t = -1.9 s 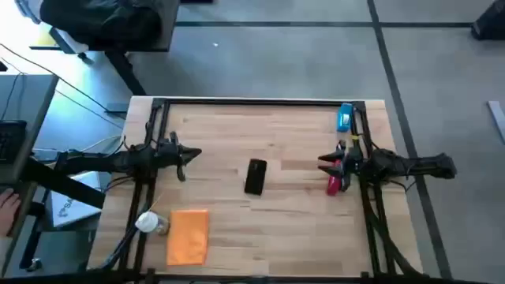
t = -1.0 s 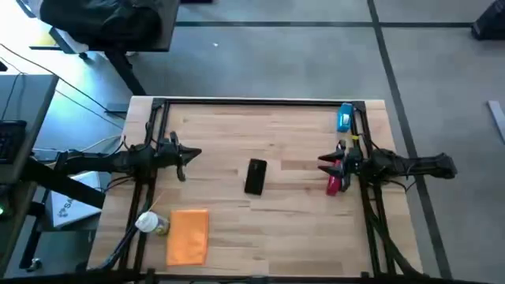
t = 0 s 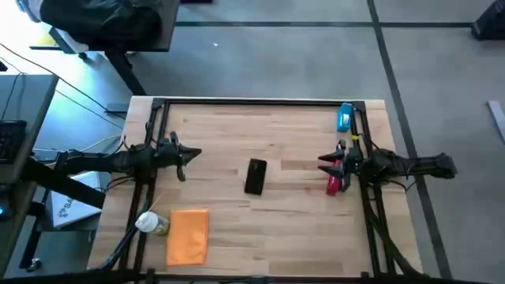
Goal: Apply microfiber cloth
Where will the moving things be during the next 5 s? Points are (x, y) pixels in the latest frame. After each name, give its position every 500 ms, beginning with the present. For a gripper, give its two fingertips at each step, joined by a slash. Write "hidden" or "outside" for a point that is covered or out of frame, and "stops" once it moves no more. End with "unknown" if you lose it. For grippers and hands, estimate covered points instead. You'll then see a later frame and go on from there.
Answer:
black smartphone: (256, 177) (256, 177) (256, 177) (256, 177) (256, 177) (256, 177) (256, 177) (246, 177) (240, 177) stops
left gripper: (201, 150)/(201, 152) (197, 146)/(197, 148) (193, 142)/(193, 144) (209, 149)/(209, 151) (229, 165)/(229, 168) (246, 170)/(245, 179) (256, 174)/(255, 185) (250, 175)/(248, 186) (241, 172)/(239, 182) (237, 172)/(233, 183) (235, 173)/(230, 182)
right gripper: (318, 158)/(318, 166) (318, 158)/(318, 166) (318, 158)/(318, 166) (318, 158)/(318, 166) (318, 158)/(318, 166) (318, 156)/(318, 165) (321, 148)/(321, 156) (322, 143)/(322, 150) (298, 150)/(297, 159) (274, 160)/(272, 171) (260, 169)/(259, 181)

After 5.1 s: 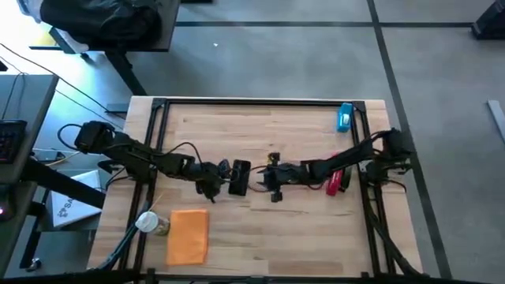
left gripper: (235, 173)/(230, 182) (238, 173)/(232, 181) (241, 174)/(233, 181) (243, 174)/(236, 181) (246, 174)/(240, 181) stops
right gripper: (257, 171)/(257, 183) (248, 175)/(254, 186) (247, 175)/(254, 185) (246, 176)/(254, 185) (247, 179)/(257, 187) (248, 179)/(257, 186) (248, 179)/(257, 186) (248, 178)/(257, 185) (247, 178)/(256, 185) (245, 179)/(254, 187) (251, 172)/(257, 182)

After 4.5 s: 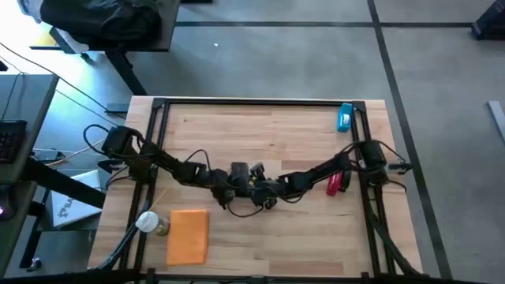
black smartphone: (240, 178) (244, 176) (248, 174) (245, 166) (241, 167) stops
left gripper: (241, 178)/(238, 183) (244, 176)/(242, 181) (247, 174)/(245, 178) (243, 163)/(243, 167) (240, 164)/(240, 168) (238, 171)/(238, 174) (240, 171)/(240, 174) (241, 170)/(241, 174) (239, 167)/(240, 177) stops
right gripper: (245, 179)/(254, 187) (251, 172)/(257, 182) (258, 164)/(260, 176) (262, 159)/(262, 171) (251, 163)/(249, 176) (246, 161)/(245, 174) (242, 165)/(242, 176) (243, 169)/(243, 173) stops

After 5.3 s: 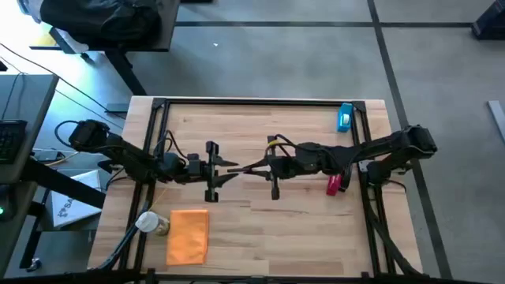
black smartphone: (241, 170) (241, 170) (241, 170) (241, 170) (241, 170) (241, 171) (241, 171) (241, 171) (242, 170) (251, 164) (263, 153)
left gripper: (239, 164)/(239, 174) (239, 166)/(239, 176) (238, 167)/(239, 178) (238, 169)/(239, 179) (240, 170)/(240, 175) (241, 171)/(241, 174) (241, 172)/(241, 175) (241, 172)/(241, 175) (239, 171)/(240, 175) (224, 167)/(226, 174) (192, 175)/(194, 182)
right gripper: (243, 168)/(243, 172) (243, 168)/(243, 172) (244, 167)/(244, 172) (244, 167)/(244, 172) (243, 167)/(243, 171) (243, 164)/(244, 172) (241, 164)/(242, 173) (239, 166)/(241, 174) (241, 168)/(241, 172) (247, 162)/(247, 166) (258, 152)/(258, 156)

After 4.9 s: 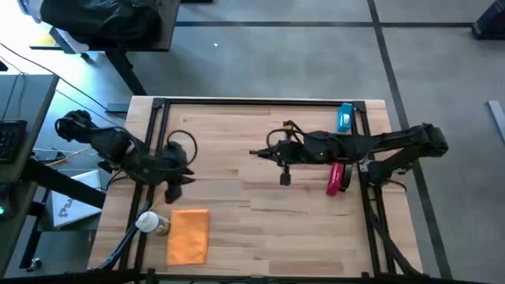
left gripper: (194, 172)/(196, 180) (184, 185)/(182, 192) (174, 197)/(168, 205) (163, 210)/(153, 218) (166, 218)/(153, 227) (166, 218)/(152, 228) (164, 217)/(150, 228) (161, 215)/(148, 225) (159, 214)/(146, 223) stops

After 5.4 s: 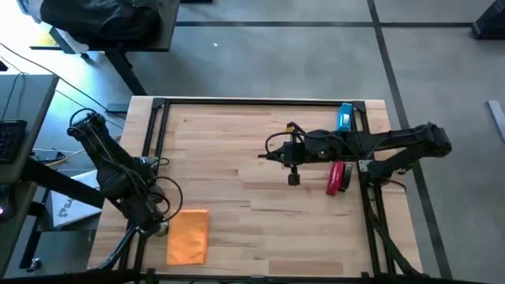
black smartphone: (271, 156) (274, 155) (275, 151) (268, 151) (257, 149) (260, 142) (259, 148) (264, 145) (264, 141) (264, 145) (264, 145)
clear bottle with white cap: (152, 224) (153, 222) (160, 212) (176, 196) (197, 178) (211, 173) (211, 174) (211, 174) (211, 174) (214, 176) (218, 177)
left gripper: (158, 218)/(144, 226) (159, 212)/(144, 221) (167, 202)/(151, 210) (182, 186)/(167, 194) (202, 168)/(188, 176) (216, 163)/(202, 172) (218, 165)/(204, 173) (215, 156)/(197, 166) (201, 150)/(189, 163) (206, 163)/(196, 175) (209, 170)/(199, 182)
right gripper: (266, 155)/(266, 159) (268, 152)/(268, 156) (270, 149)/(270, 153) (263, 148)/(262, 152) (253, 144)/(252, 148) (256, 136)/(253, 140) (255, 143)/(252, 147) (260, 140)/(257, 144) (259, 136)/(257, 140) (258, 140)/(257, 144) (259, 140)/(257, 144)

